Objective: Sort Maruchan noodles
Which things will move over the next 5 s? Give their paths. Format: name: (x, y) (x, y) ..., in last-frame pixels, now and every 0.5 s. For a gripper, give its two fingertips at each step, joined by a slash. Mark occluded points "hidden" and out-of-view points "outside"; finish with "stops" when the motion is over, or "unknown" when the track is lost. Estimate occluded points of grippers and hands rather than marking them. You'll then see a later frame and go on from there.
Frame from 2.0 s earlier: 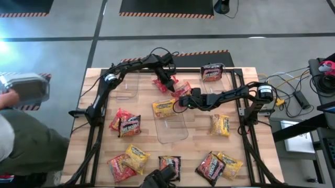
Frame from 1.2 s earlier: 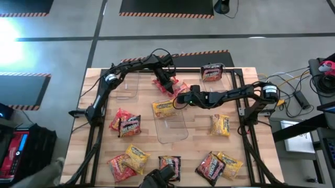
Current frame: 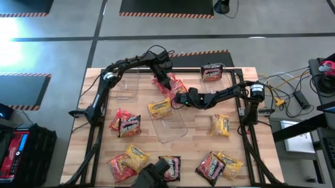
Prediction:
robot's right gripper: (181, 100)/(183, 101) (181, 92)/(183, 92) (182, 95)/(184, 96) (183, 96)/(184, 97) (182, 91)/(184, 92) (183, 93)/(185, 94) (183, 93)/(184, 93) (183, 92)/(185, 92) (182, 92)/(184, 92) (181, 92)/(183, 92) (180, 93)/(181, 94)

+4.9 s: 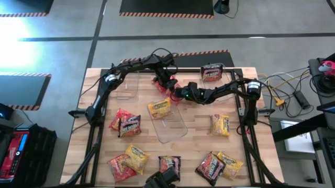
red noodle packet: (173, 92) (173, 92) (173, 90) (173, 84) (173, 73) (174, 66) (180, 68) (188, 75) (196, 79) (201, 80) (200, 85)
robot's left gripper: (170, 90)/(174, 92) (170, 90)/(174, 92) (170, 91)/(172, 92) (169, 83)/(170, 84) (170, 72)/(172, 73) (167, 64)/(168, 66) (176, 66)/(177, 69) (182, 73)/(184, 76) (190, 80)/(191, 83) (195, 79)/(197, 82) (193, 84)/(195, 87)
robot's right gripper: (180, 93)/(182, 94) (179, 94)/(181, 94) (179, 94)/(181, 95) (182, 91)/(184, 92) (183, 82)/(185, 83) (188, 80)/(189, 79) (194, 81)/(194, 79) (197, 85)/(198, 81) (197, 88)/(197, 83) (197, 88)/(197, 85) (199, 91)/(199, 88)

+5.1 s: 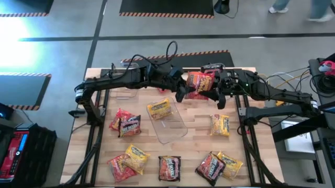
red noodle packet: (199, 86) (201, 91) (202, 97) (202, 101) (202, 105) (202, 108) (199, 106) (199, 106) (199, 103) (196, 87) (190, 65)
robot's left gripper: (193, 85)/(195, 88) (191, 89)/(193, 91) (185, 91)/(188, 97) (191, 94)/(192, 101) (199, 97)/(200, 103) (201, 99)/(202, 105) (201, 100)/(202, 106) (200, 103)/(201, 107) (200, 101)/(201, 105) (195, 82)/(196, 86) (187, 60)/(190, 65)
robot's right gripper: (199, 92)/(199, 88) (200, 95)/(200, 92) (203, 101)/(203, 98) (210, 114)/(210, 111) (211, 115)/(211, 111) (207, 111)/(206, 107) (202, 109)/(201, 104) (206, 109)/(205, 103) (220, 106)/(220, 101) (210, 105)/(209, 100) (198, 91)/(198, 87)

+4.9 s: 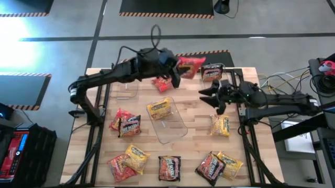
red noodle packet: (189, 67) (193, 59) (186, 62) (186, 66) (185, 66) (185, 67) (186, 67) (187, 67) (187, 67) (191, 68) (194, 79)
robot's left gripper: (187, 63)/(190, 67) (192, 54)/(194, 58) (184, 58)/(185, 62) (185, 62)/(186, 66) (185, 63)/(185, 67) (185, 62)/(185, 67) (187, 65)/(187, 69) (187, 64)/(187, 69) (188, 64)/(188, 69) (190, 69)/(190, 77) (178, 75)/(179, 84)
robot's right gripper: (199, 96)/(198, 92) (197, 83)/(196, 79) (196, 79)/(196, 74) (193, 80)/(192, 74) (192, 77)/(191, 71) (191, 76)/(190, 68) (193, 74)/(192, 66) (192, 74)/(191, 68) (192, 72)/(191, 69) (192, 73)/(192, 70) (199, 84)/(199, 82)

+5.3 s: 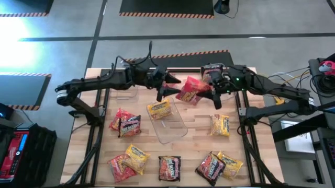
red noodle packet: (193, 90) (186, 88) (184, 90) (182, 91) (175, 88) (159, 78) (142, 69) (128, 65) (126, 70) stops
robot's left gripper: (181, 82)/(181, 91) (181, 86)/(181, 94) (180, 90)/(180, 96) (180, 93)/(179, 96) (179, 93)/(178, 96) (168, 79)/(169, 81) (139, 67)/(140, 70) (125, 64)/(127, 68) (126, 69)/(127, 73) (124, 70)/(125, 73) (127, 72)/(128, 75)
robot's right gripper: (196, 94)/(196, 91) (189, 92)/(188, 89) (184, 95)/(184, 92) (184, 95)/(183, 92) (190, 99)/(189, 92) (199, 101)/(198, 95) (200, 98)/(201, 92) stops

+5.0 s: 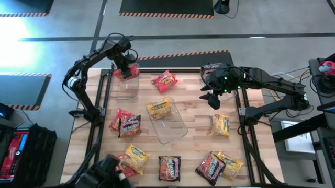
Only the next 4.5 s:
robot's left gripper: (127, 72)/(128, 75) (128, 71)/(129, 74) (127, 71)/(129, 75) (125, 67)/(128, 71) (123, 58)/(126, 62) (130, 69)/(134, 73) (127, 96)/(132, 100) (118, 119)/(126, 124) (119, 121)/(127, 127) (127, 124)/(134, 129)

